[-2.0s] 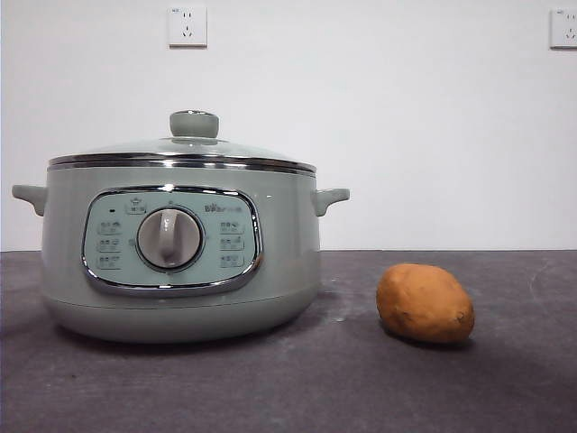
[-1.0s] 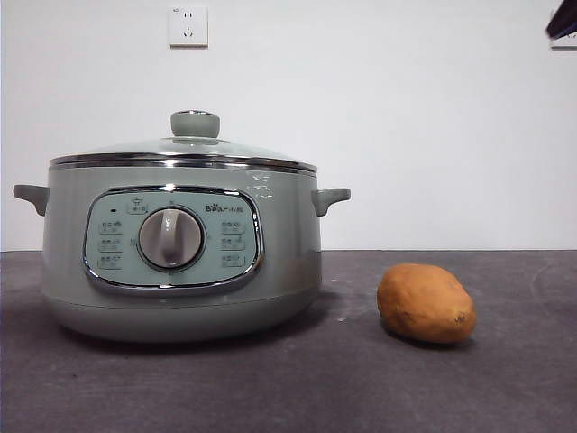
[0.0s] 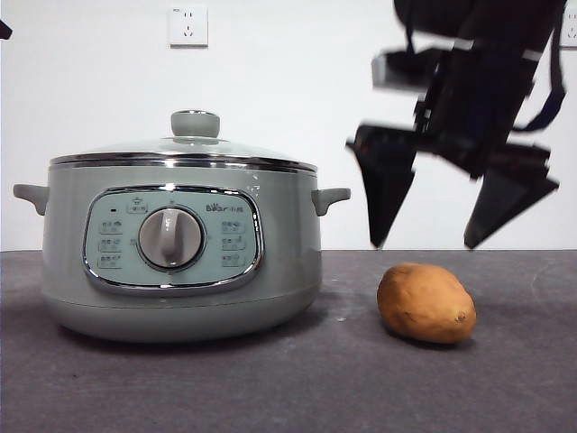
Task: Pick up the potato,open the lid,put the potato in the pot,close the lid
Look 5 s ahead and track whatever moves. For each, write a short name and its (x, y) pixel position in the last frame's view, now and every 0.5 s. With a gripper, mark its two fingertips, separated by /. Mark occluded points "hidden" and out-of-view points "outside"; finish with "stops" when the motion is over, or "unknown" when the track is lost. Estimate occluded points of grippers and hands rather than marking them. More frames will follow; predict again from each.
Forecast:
orange-brown potato: (426, 303) (437, 294) (470, 243) (517, 159) (523, 156) (506, 150) (404, 109) (256, 140) hidden hidden hidden
glass pot lid with knob: (184, 146) (184, 146) (184, 146) (184, 146) (184, 146) (167, 82) hidden hidden hidden hidden (74, 25)
left gripper: (10, 35)/(57, 0) (14, 35)/(61, 0) (39, 32)/(85, 0) (163, 93)/(209, 65) (171, 138)/(225, 132) (149, 63)/(206, 54) outside outside outside outside outside
right gripper: (377, 246)/(470, 247) (390, 293)/(471, 282) (421, 242)/(500, 228) (463, 157)/(549, 142) (470, 156)/(555, 138) (453, 147)/(540, 133) (362, 96)/(443, 103) (222, 127)/(288, 133) (163, 207)/(225, 207) (169, 175)/(234, 180) (234, 9)/(298, 33)

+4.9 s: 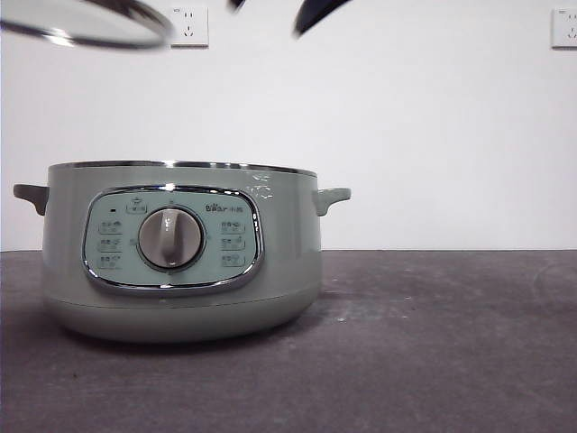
glass pot lid with knob: (56, 7) (146, 94) (183, 137) (184, 145) stops
left gripper: outside (169, 108)/(222, 106) (171, 123)/(225, 120) (174, 134)/(226, 131) (180, 126)/(239, 117) (114, 1)/(167, 0) outside (53, 37)/(99, 0) outside outside outside
right gripper: (234, 9)/(298, 33) outside outside outside outside outside (411, 5)/(472, 12) (521, 109)/(575, 137) (526, 117)/(575, 142) stops

